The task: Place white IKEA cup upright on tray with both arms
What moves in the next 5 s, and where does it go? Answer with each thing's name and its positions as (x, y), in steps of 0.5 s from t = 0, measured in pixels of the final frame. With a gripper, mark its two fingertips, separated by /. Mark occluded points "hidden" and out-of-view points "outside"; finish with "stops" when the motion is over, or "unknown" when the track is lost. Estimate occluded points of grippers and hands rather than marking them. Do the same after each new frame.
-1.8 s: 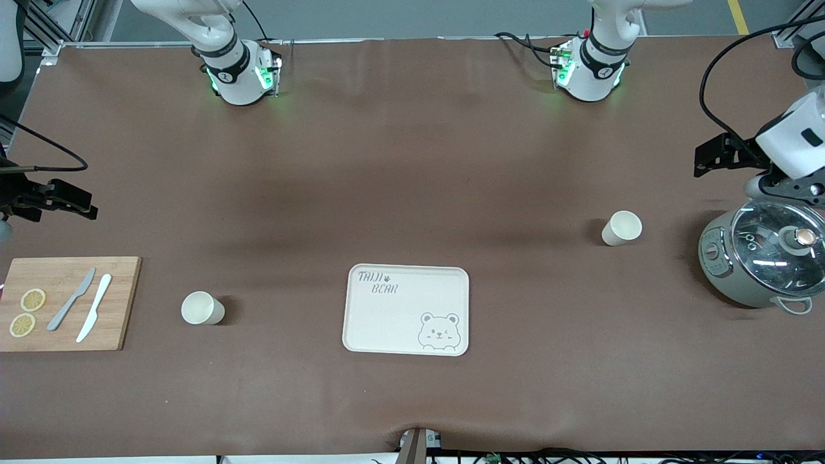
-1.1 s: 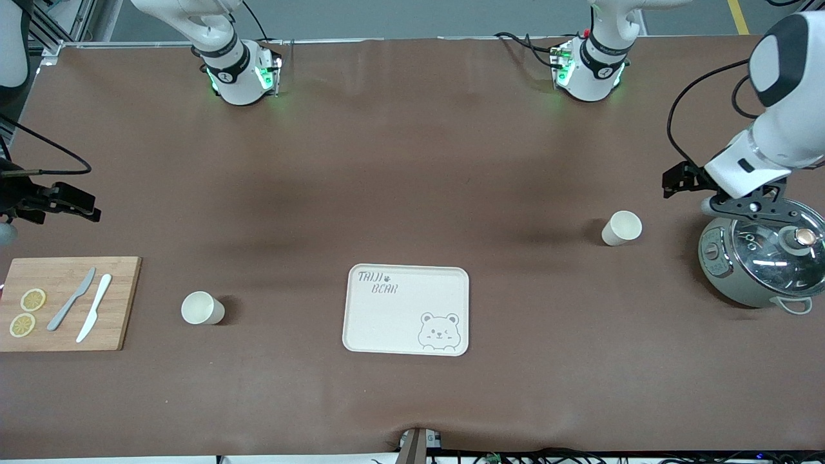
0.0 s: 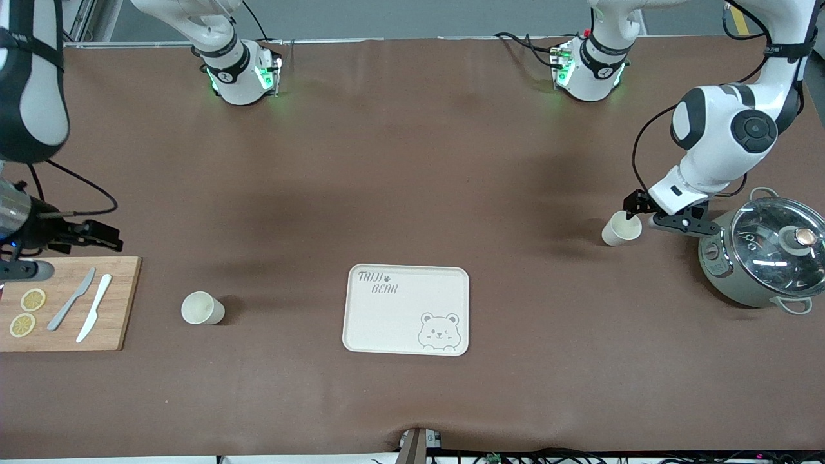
white cup: (621, 228) (621, 228) (621, 228) (625, 228) (625, 229) (606, 237) (569, 249) (520, 261) (473, 270) (456, 275) (444, 287)
robot's left gripper: (629, 218)/(667, 225) (627, 227)/(663, 233) (621, 231)/(655, 237) (634, 232)/(651, 235) (637, 234)/(641, 235) (617, 242)/(620, 242) (582, 249)/(586, 249) (534, 268)/(538, 268) (483, 271)/(486, 270) (468, 275)/(471, 274) (454, 286)/(458, 285)
robot's right gripper: (73, 250)/(120, 247) (103, 273)/(146, 271) (116, 286)/(158, 284) (133, 300)/(173, 297) (143, 308)/(182, 305) (152, 313)/(190, 310) (154, 316)/(191, 312) (159, 315)/(196, 309) (166, 313)/(202, 306) stops

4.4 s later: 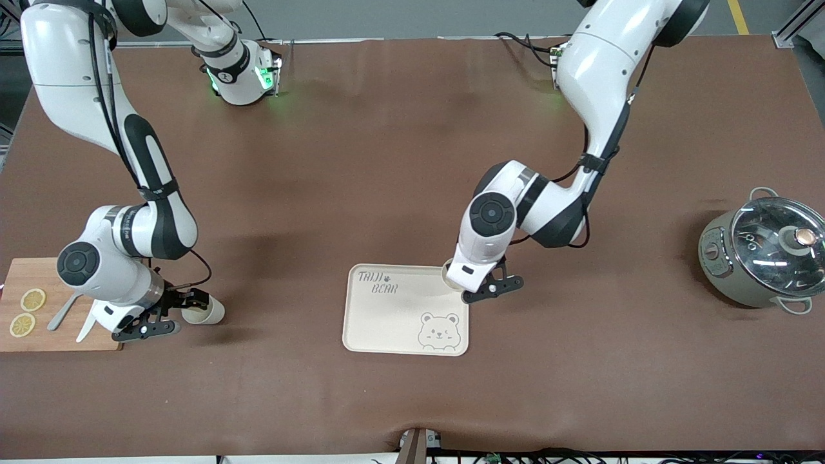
white cup: (458, 273) (446, 285) (441, 290) stops
white cup: (202, 308) (202, 308) (202, 308) (202, 308) (204, 308) (207, 309) (239, 312) (280, 309) (325, 303) (352, 305) (367, 305)
robot's left gripper: (470, 274)/(473, 273) (456, 285)/(459, 284) (451, 289)/(454, 288) (446, 288)/(470, 283) (450, 283)/(485, 274) (474, 277)/(513, 268) (558, 276)/(604, 266) (640, 271)/(692, 264) (682, 240)/(736, 237) (694, 195)/(748, 194) (721, 175)/(777, 174)
robot's right gripper: (168, 313)/(204, 307) (170, 313)/(205, 307) (178, 313)/(201, 308) (188, 312)/(193, 310) (191, 312)/(193, 312) (195, 313)/(197, 313) (220, 314)/(221, 314) (271, 309)/(272, 309) (314, 298)/(315, 299) (345, 302)/(347, 302) (365, 302)/(366, 302)

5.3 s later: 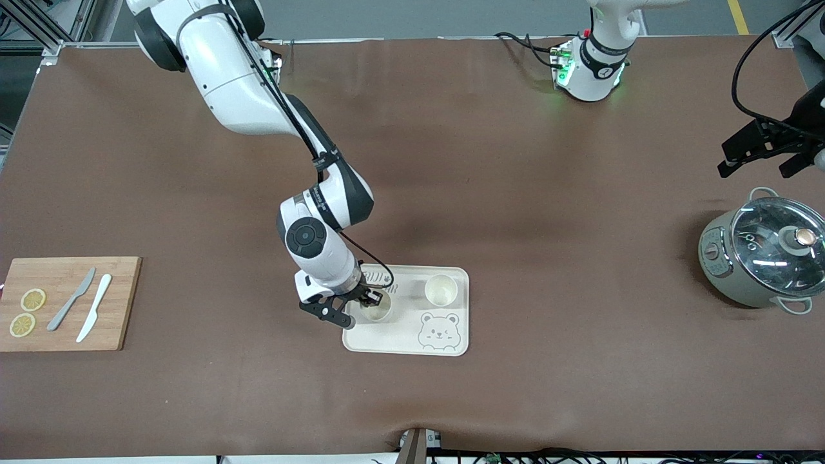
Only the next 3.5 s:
robot's left gripper: (722, 173)/(779, 173) (719, 163)/(776, 165) (718, 154)/(776, 158) stops
robot's right gripper: (367, 302)/(368, 302) (354, 300)/(374, 307) (348, 299)/(380, 310) (324, 276)/(361, 288) (195, 237)/(239, 246) (51, 201)/(100, 203) (29, 218)/(80, 220) (29, 216)/(80, 218)

